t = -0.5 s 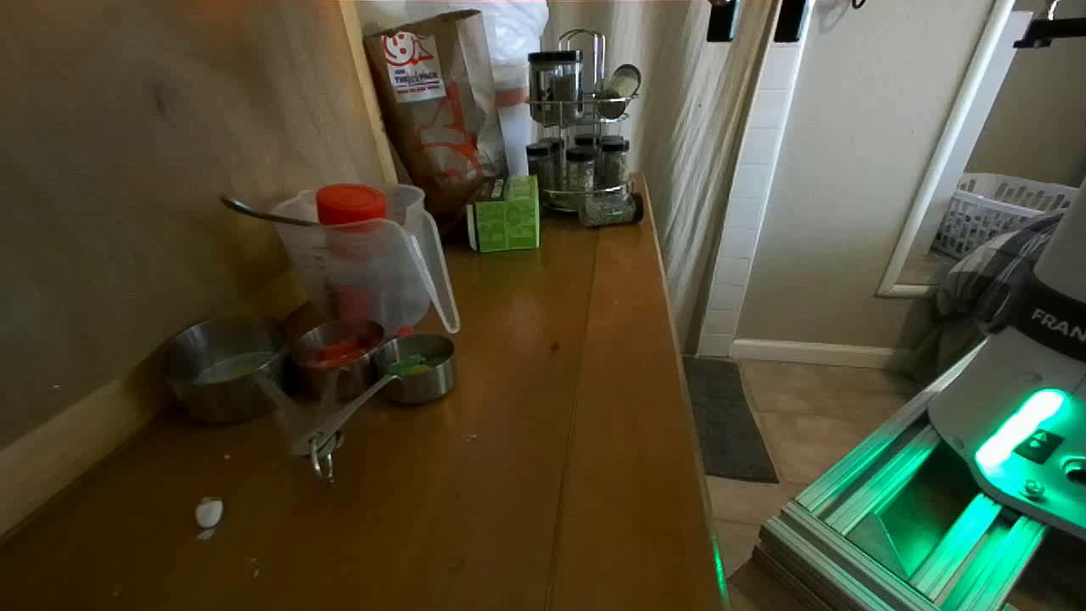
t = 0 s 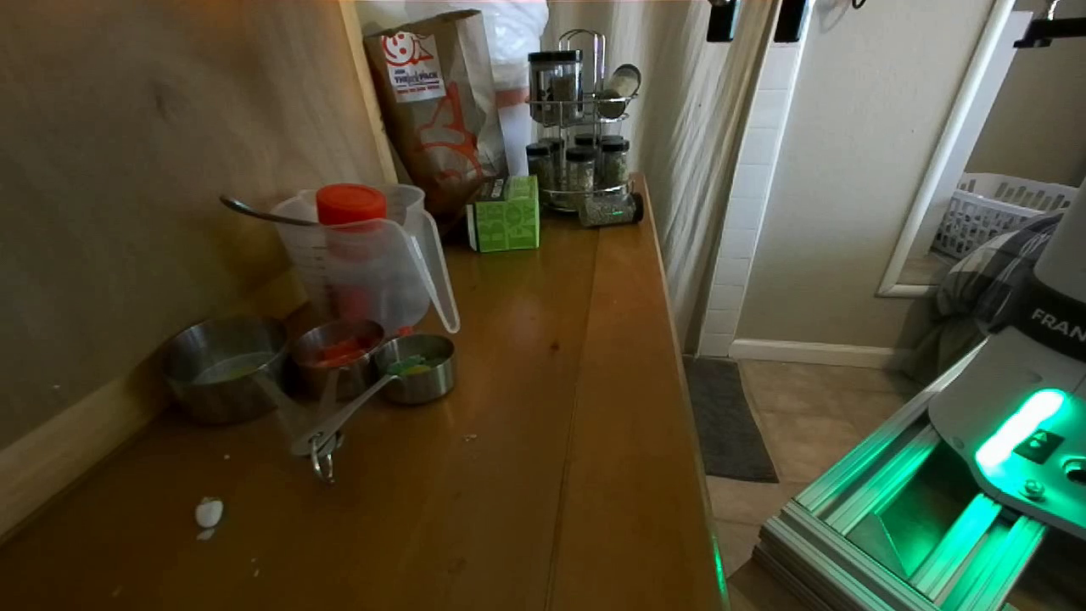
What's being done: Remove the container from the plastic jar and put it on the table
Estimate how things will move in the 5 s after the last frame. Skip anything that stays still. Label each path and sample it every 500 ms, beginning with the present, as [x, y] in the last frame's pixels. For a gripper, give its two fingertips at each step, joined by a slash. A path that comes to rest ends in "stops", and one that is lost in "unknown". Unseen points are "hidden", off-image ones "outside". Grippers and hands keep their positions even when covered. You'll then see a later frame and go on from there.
black robot gripper: [718, 41]/[786, 41] [616, 39]/[679, 39] [523, 36]/[583, 37] [483, 39]/[545, 41] [422, 89]/[493, 83] [356, 152]/[437, 132] [343, 174]/[423, 148] [330, 196]/[409, 164] [319, 217]/[392, 185] [312, 220]/[377, 191] [308, 218]/[363, 193]

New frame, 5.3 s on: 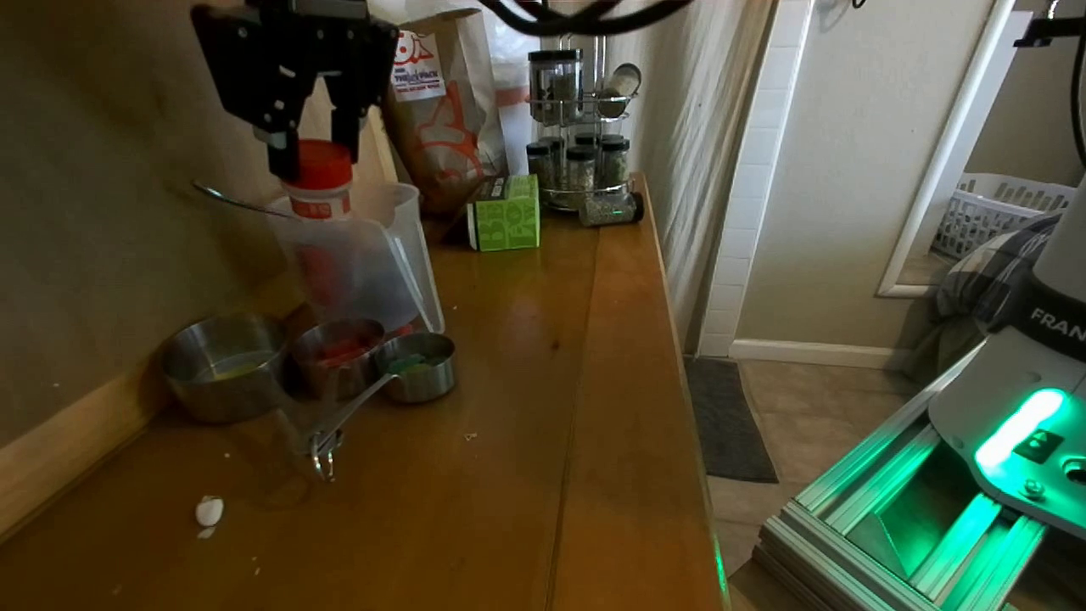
spice container with red lid: [328, 224] [310, 132] [310, 131] [348, 51] [409, 10] [508, 27] [531, 52] [501, 95] [467, 126] [475, 144] [491, 179]
black robot gripper: [285, 178]/[344, 160] [268, 73]/[339, 69] [270, 71]/[341, 68] outside outside outside outside [475, 38]/[528, 37] [445, 65]/[493, 68] [455, 84]/[502, 88] [472, 125]/[516, 126]

